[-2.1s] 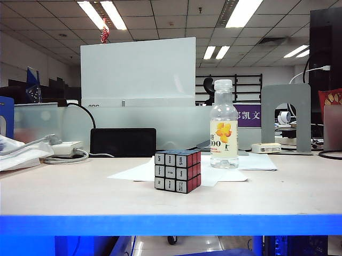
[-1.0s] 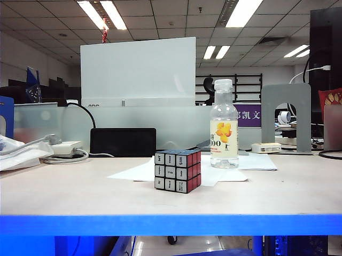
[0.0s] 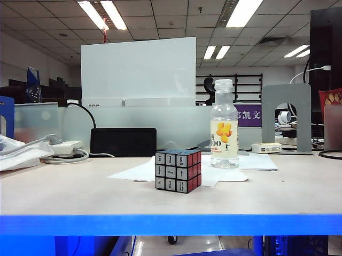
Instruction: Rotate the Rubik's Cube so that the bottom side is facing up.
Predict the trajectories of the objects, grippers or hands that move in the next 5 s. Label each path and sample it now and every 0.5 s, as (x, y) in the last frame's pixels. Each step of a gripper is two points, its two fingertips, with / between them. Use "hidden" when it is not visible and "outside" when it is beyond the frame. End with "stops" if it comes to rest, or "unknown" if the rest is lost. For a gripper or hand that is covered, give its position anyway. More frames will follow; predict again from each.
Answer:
robot's left gripper: outside outside (51, 23)/(62, 14) (81, 35)/(92, 25) (37, 80)/(81, 54) (37, 90)/(81, 65) (78, 129)/(121, 97) (87, 119)/(124, 89) (82, 124)/(120, 94) stops
robot's right gripper: outside outside outside (249, 39)/(269, 61) (214, 54)/(233, 76) (214, 82)/(240, 107) (217, 94)/(246, 120) (187, 129)/(217, 150) (169, 123)/(197, 137) (173, 152)/(197, 159) (162, 149)/(186, 156)

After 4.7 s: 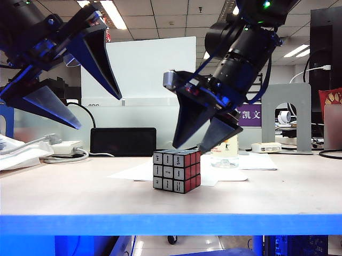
Rubik's Cube: (176, 171) (170, 172) (165, 173) (164, 173) (162, 173) (162, 169) (159, 148) (145, 96) (151, 46) hidden hidden
robot's left gripper: (80, 126)/(119, 96) (80, 125)/(118, 96) (80, 126)/(118, 97) (79, 126)/(117, 97) (80, 126)/(117, 97) (77, 125)/(113, 101) (45, 125)/(83, 104) (48, 120)/(84, 94) (50, 78)/(82, 51) (41, 43)/(72, 14) outside
robot's right gripper: (174, 148)/(197, 155) (157, 154)/(182, 157) (150, 168)/(179, 170) (142, 171)/(172, 172) (145, 173)/(167, 174) (146, 173)/(169, 176) (144, 145)/(169, 160) (127, 87)/(148, 113) (143, 25)/(153, 59) outside/(158, 19) outside

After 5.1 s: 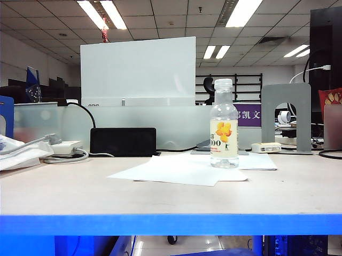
Rubik's Cube: hidden hidden hidden hidden hidden hidden hidden hidden (79, 0) (107, 26) (122, 78)
robot's left gripper: outside outside outside outside outside outside outside outside outside (91, 34)/(112, 19) (106, 83)/(131, 74)

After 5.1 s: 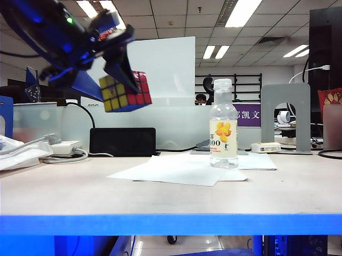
Rubik's Cube: (126, 92) (158, 122) (179, 133) (185, 137) (194, 136) (198, 149) (198, 165) (201, 166) (204, 166) stops
robot's left gripper: (108, 95)/(133, 86) (154, 107)/(183, 101) (161, 136)/(191, 135) (173, 137)/(201, 137) (179, 141)/(209, 136) (182, 153)/(214, 148) (185, 170)/(217, 164) (191, 170)/(222, 163) (183, 175)/(233, 165) (186, 148)/(233, 139) outside

